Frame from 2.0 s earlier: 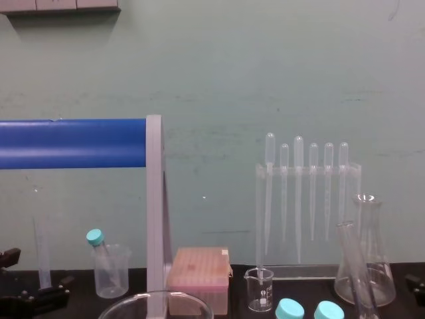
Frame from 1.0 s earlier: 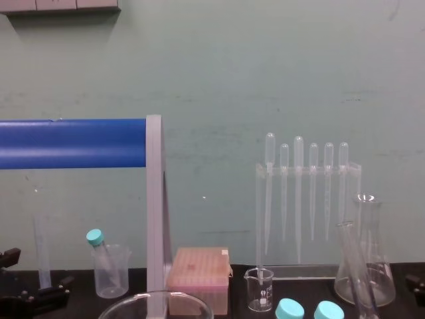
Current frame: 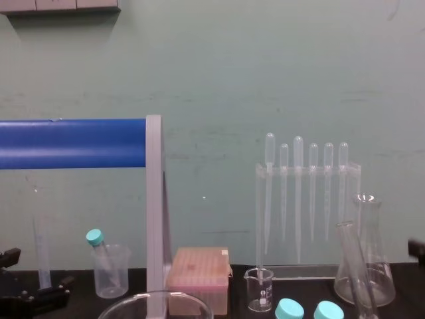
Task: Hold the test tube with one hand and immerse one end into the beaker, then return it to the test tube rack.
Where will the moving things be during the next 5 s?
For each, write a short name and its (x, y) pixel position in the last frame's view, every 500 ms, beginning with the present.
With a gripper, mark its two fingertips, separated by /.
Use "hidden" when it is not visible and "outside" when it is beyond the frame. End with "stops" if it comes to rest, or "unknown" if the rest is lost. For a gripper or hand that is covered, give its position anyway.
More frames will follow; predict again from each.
glass test tube: (367, 310) (367, 310) (367, 310) (367, 310) (367, 310) (367, 310) (367, 310) (367, 302) (369, 289) (371, 275) (354, 177)
right gripper: (410, 248)/(424, 233) (377, 246)/(398, 229) (343, 244)/(372, 224) (322, 248)/(356, 226) (318, 259)/(355, 236) (314, 270)/(354, 245) (319, 265)/(343, 248) (324, 253)/(340, 240) (328, 235)/(342, 226) (333, 217)/(343, 211) (327, 118)/(339, 114)

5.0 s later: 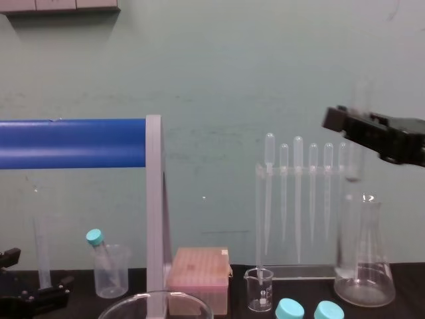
glass test tube: (354, 177) (289, 187) (290, 187) (284, 176) (278, 166) (272, 156) (181, 101) (156, 165) (153, 209) (149, 252) (146, 288)
right gripper: (327, 118)/(339, 114) (263, 130)/(275, 126) (264, 130)/(276, 126) (260, 119)/(272, 115) (256, 108)/(268, 104) (252, 96)/(264, 94) (155, 21)/(167, 23) (124, 86)/(134, 86) (117, 136)/(127, 133) (110, 187)/(119, 180) (104, 228)/(113, 219)

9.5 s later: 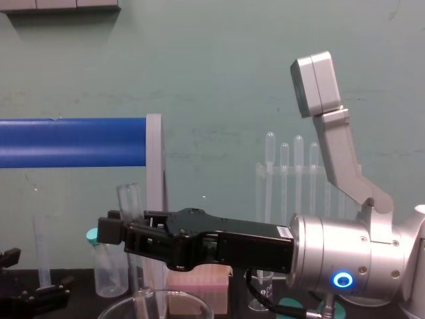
glass test tube: (145, 290) (145, 290) (145, 290) (145, 290) (144, 289) (144, 288) (169, 254) (230, 171) (297, 122) (383, 205) (373, 243)
right gripper: (102, 231)/(111, 221) (102, 231)/(111, 221) (102, 231)/(111, 221) (102, 230)/(111, 220) (101, 229)/(111, 220) (101, 228)/(111, 219) (128, 192)/(138, 184) (196, 105)/(206, 100) (266, 53)/(277, 50) (347, 138)/(359, 136) (335, 181)/(345, 177)

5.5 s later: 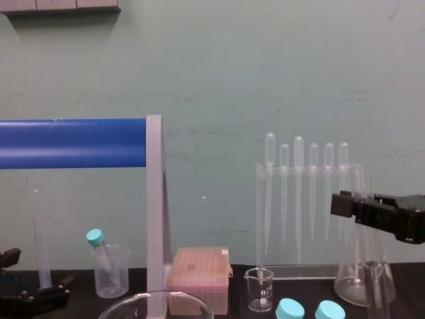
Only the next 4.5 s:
glass test tube: (373, 264) (372, 286) (368, 305) (367, 306) (365, 306) (364, 308) (363, 311) stops
right gripper: (334, 205)/(343, 200) (333, 231)/(341, 225) (330, 254)/(337, 246) (328, 256)/(339, 249) (323, 258)/(351, 249) (319, 255)/(352, 243) (315, 251)/(351, 237) (339, 129)/(374, 117) (357, 160)/(396, 149) (375, 230)/(417, 219)

